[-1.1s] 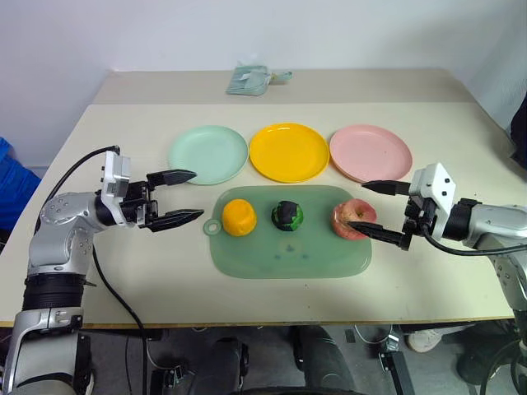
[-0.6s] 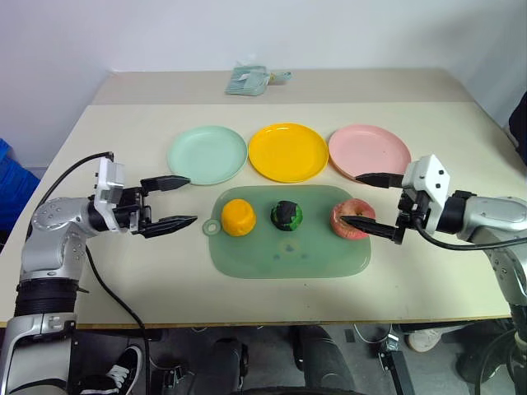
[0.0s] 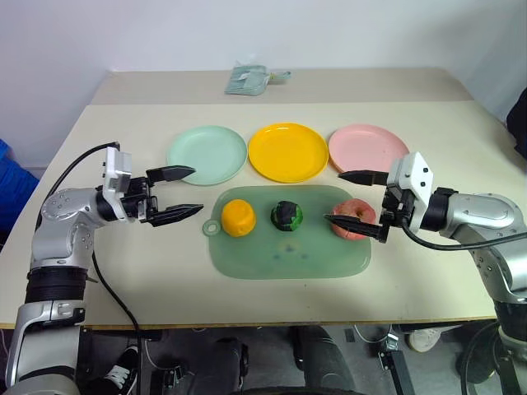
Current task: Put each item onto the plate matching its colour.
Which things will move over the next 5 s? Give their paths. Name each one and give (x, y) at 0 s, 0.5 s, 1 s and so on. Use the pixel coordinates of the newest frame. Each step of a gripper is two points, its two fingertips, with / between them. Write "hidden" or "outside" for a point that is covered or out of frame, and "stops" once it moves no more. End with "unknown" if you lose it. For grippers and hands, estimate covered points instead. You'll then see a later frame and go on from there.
yellow toy fruit: (239, 217) (239, 217) (253, 190) (271, 155) (290, 146) (297, 160) stops
green and black toy vegetable: (287, 216) (287, 216) (289, 216) (291, 216) (291, 216) (288, 216) (292, 216) (292, 216) (282, 200) (273, 183) (269, 181)
left gripper: (196, 170)/(204, 206) (231, 187)/(235, 223) (252, 170)/(259, 199) (270, 144)/(282, 166) (287, 131)/(302, 152) (291, 142)/(304, 169) (292, 191)/(298, 223) (297, 202)/(301, 233) (278, 177)/(288, 202) (259, 151)/(274, 171) (270, 160)/(287, 180)
right gripper: (338, 175)/(323, 216) (329, 173)/(315, 217) (336, 161)/(317, 200) (345, 145)/(319, 178) (344, 143)/(316, 174) (341, 151)/(314, 183) (336, 162)/(314, 194) (338, 163)/(315, 195) (338, 158)/(315, 191) stops

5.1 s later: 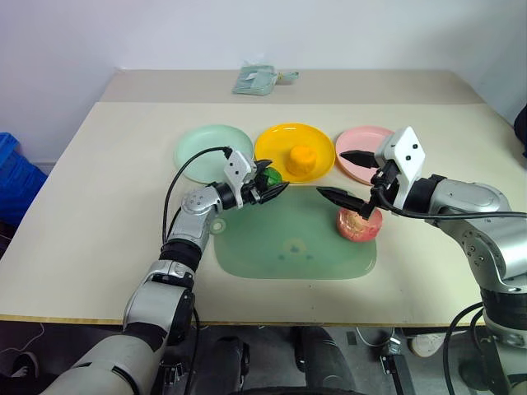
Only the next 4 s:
green and black toy vegetable: (268, 181) (267, 184) (263, 183) (235, 163) (210, 155) (204, 158) (202, 161) (205, 170) (204, 170)
red apple: (359, 221) (359, 221) (359, 221) (359, 221) (357, 220) (354, 220) (351, 220) (348, 221) (369, 166)
left gripper: (273, 161)/(290, 182) (271, 170)/(287, 189) (266, 172)/(279, 185) (233, 152)/(250, 154) (233, 142)/(252, 156) (249, 162)/(260, 191) (255, 190)/(257, 223) (258, 188)/(261, 221) (250, 170)/(261, 202)
right gripper: (339, 154)/(316, 188) (339, 154)/(316, 188) (339, 154)/(316, 188) (335, 158)/(312, 192) (342, 171)/(320, 203) (355, 190)/(334, 218) (361, 206)/(342, 231) (358, 205)/(342, 225) (378, 154)/(359, 168)

